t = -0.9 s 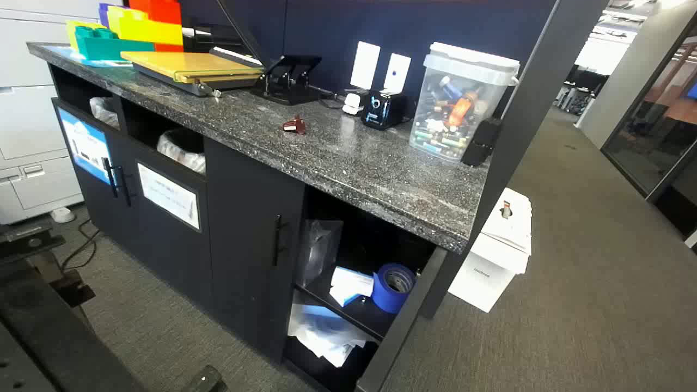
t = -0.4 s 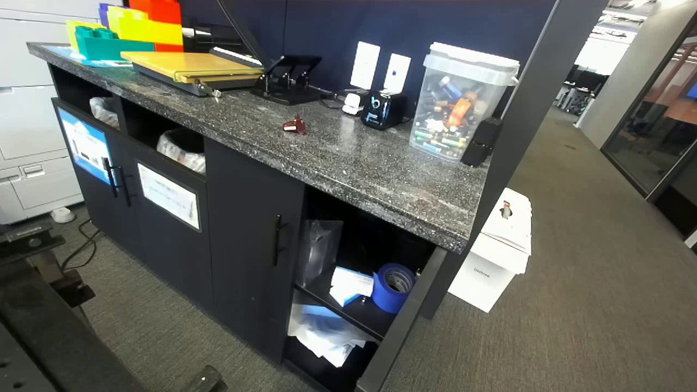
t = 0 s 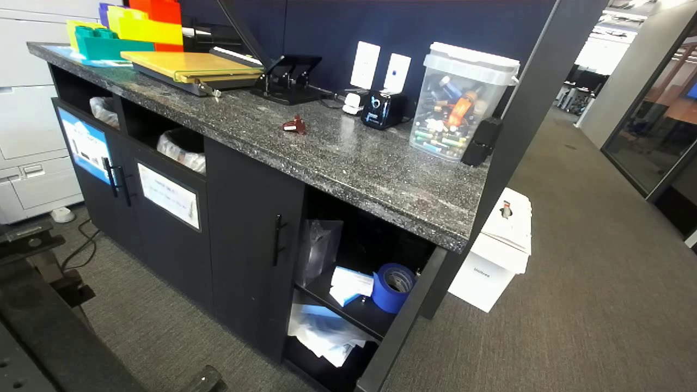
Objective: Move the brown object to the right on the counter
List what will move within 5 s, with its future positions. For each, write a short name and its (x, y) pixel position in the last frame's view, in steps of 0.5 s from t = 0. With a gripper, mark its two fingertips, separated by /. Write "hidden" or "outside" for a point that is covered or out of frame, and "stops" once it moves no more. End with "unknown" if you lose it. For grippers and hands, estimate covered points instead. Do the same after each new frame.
brown staple remover: (294, 125) (294, 125) (294, 125) (294, 125) (294, 125) (294, 125) (298, 123) (327, 112) (371, 121) (418, 168) (415, 180)
gripper: outside outside (259, 1)/outside (284, 74)/(272, 55) (298, 125)/(289, 105) (300, 141)/(292, 122) (296, 134)/(293, 126) (295, 123)/(292, 117) (371, 137)/(369, 131) (420, 201)/(418, 194) (409, 198)/(405, 185)

